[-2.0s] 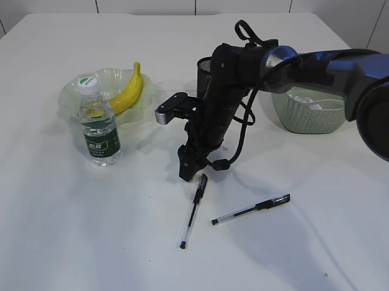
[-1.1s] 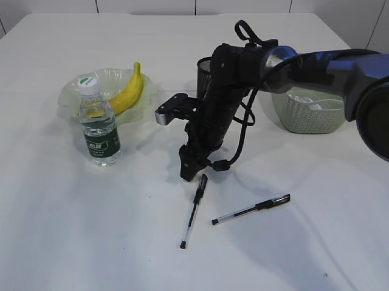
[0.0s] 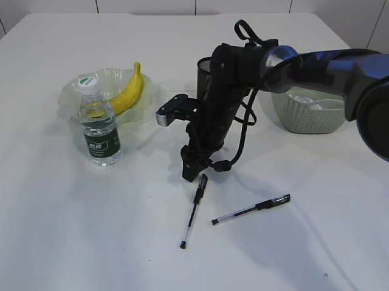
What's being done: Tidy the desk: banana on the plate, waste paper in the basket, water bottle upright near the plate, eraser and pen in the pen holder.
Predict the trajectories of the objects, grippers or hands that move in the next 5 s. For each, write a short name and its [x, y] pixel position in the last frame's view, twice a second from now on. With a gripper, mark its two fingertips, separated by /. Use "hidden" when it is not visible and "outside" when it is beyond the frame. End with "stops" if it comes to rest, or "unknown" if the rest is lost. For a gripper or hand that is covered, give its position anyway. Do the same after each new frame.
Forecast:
small pale yellow eraser: [193, 175] [193, 175] [193, 175] [193, 175] [193, 174] [193, 174] [190, 170] [187, 165] [181, 153] [173, 132] [178, 102]
robot's right gripper: [187, 179]/[196, 166] [186, 176]/[194, 164] [185, 176]/[193, 164] [186, 174]/[192, 165] [187, 174]/[192, 166] [187, 174]/[192, 166] [187, 174]/[192, 167] [183, 173]/[189, 166] [173, 150]/[179, 144] [165, 128]/[171, 122] [174, 105]/[180, 99]

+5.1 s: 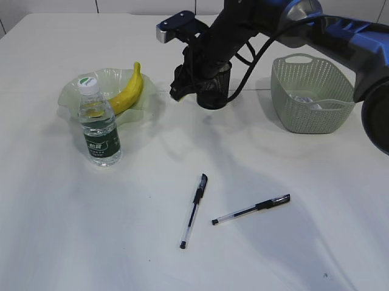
small pale yellow eraser: [179, 98] hidden hidden hidden hidden hidden hidden hidden hidden hidden [217, 99]
robot's right gripper: [176, 96]/[182, 90] [181, 55]/[189, 50] [203, 26]/[212, 22] [214, 23]/[223, 21] [210, 48]/[219, 46] [210, 49]/[219, 47] [210, 49]/[219, 47] [210, 49]/[220, 46] stops

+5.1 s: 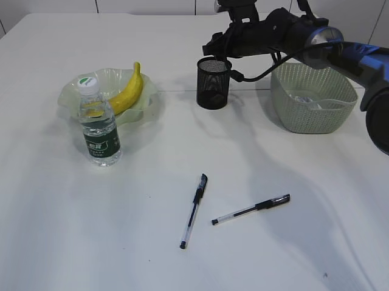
robot's right gripper: [209, 48]/[223, 44] [211, 18]/[225, 14] [220, 9]/[234, 2] [253, 56]/[265, 46] [240, 56]/[252, 48] [251, 73]/[263, 65] [293, 76]/[300, 61] [292, 91]/[298, 75] [290, 90]/[295, 76] [274, 90]/[280, 77] [282, 131]/[280, 116]

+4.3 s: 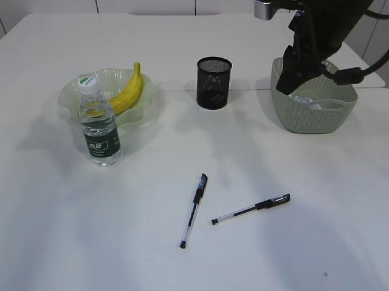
robot's right gripper: [283, 90]/[289, 77] [276, 102]/[277, 88] [292, 164]/[287, 148] [289, 179]/[280, 163] [279, 185]/[272, 170] [281, 183]/[274, 168] [282, 194]/[275, 180] [285, 197]/[277, 183] [284, 196]/[277, 182] [261, 138]/[272, 131] [254, 116]/[272, 121]

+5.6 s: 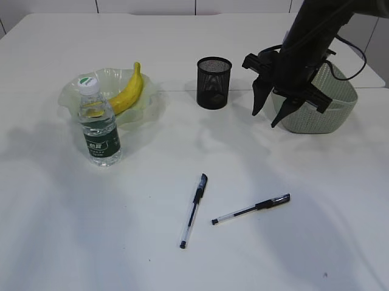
robot's right gripper: [256, 113]/[272, 124] [256, 114]/[272, 124] [256, 114]/[272, 124] [254, 113]/[271, 124] [251, 111]/[262, 124] [251, 111]/[262, 124] [251, 111]/[262, 124] [271, 111]/[284, 123] [284, 108]/[298, 120] [284, 108]/[298, 120] [289, 107]/[304, 118]

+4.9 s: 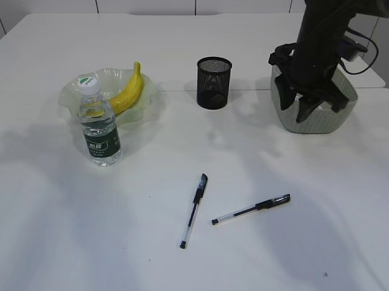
robot's right gripper: [286, 108]/[300, 119] [301, 103]/[317, 112] [314, 97]/[330, 105] [322, 92]/[339, 100] [315, 96]/[332, 104] [277, 122]/[292, 132] [280, 131]/[296, 140] [280, 131]/[296, 140] [270, 129]/[285, 139] [276, 147]/[294, 155] [272, 147]/[290, 157]

